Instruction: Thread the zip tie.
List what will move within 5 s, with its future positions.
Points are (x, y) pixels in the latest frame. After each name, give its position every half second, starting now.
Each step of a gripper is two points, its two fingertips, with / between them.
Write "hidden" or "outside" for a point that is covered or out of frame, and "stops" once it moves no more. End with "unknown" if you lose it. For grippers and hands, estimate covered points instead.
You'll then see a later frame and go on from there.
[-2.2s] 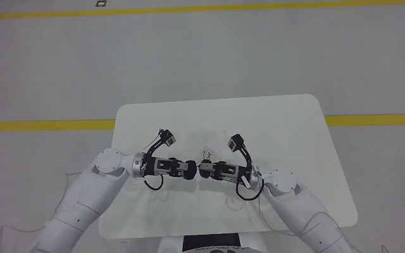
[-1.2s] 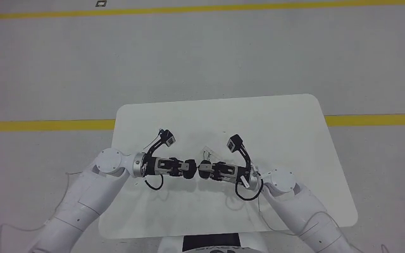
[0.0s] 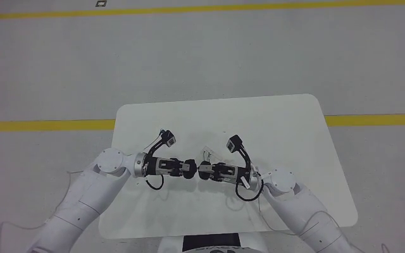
black zip tie: (191, 168) (191, 167) (190, 166) (178, 161) (171, 160) stops
robot's left gripper: (196, 169)/(196, 169) (195, 169)/(195, 168) (195, 168)/(195, 167) (178, 163)/(178, 163) stops
robot's right gripper: (198, 169)/(198, 169) (205, 158)/(202, 168) (210, 155)/(205, 170) (210, 155)/(205, 170) (210, 155)/(205, 170) (210, 155)/(205, 170) (196, 158)/(209, 171) (195, 154)/(214, 164) (193, 154)/(219, 157) (191, 155)/(219, 152) (190, 157)/(219, 152)

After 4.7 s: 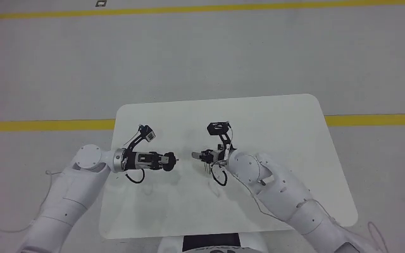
robot's right gripper: (190, 156)/(219, 152) (188, 158)/(218, 151) (187, 165)/(218, 152) (185, 167)/(215, 153) (184, 167)/(214, 153) (188, 167)/(210, 155) (197, 164)/(207, 159) (201, 165)/(208, 162) (202, 166)/(209, 163) (205, 165)/(207, 164) (206, 165)/(206, 165)

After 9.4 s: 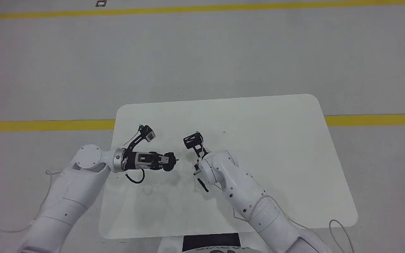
robot's right gripper: (198, 165)/(207, 161) (203, 164)/(205, 163) (203, 167)/(206, 166) (203, 167)/(205, 166) (203, 168)/(206, 166) (204, 166)/(205, 166) (203, 162)/(203, 162) (202, 152)/(202, 152) (203, 144)/(203, 144) (200, 146)/(201, 146) (200, 147)/(200, 147)

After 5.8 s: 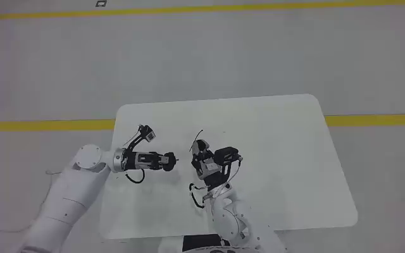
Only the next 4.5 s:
black zip tie: (171, 160) (171, 159) (172, 149) (173, 145) stops
black zip tie: (195, 140) (195, 140) (195, 140) (195, 140) (192, 139) (187, 137) (183, 136) stops
robot's left gripper: (175, 162)/(175, 162) (176, 161)/(175, 161) (176, 146)/(176, 146) stops
robot's right gripper: (194, 142)/(194, 142) (194, 142)/(195, 142) (194, 142)/(195, 142) (194, 142)/(195, 142) (194, 141)/(194, 141) (183, 138)/(184, 138) (182, 136)/(183, 136) stops

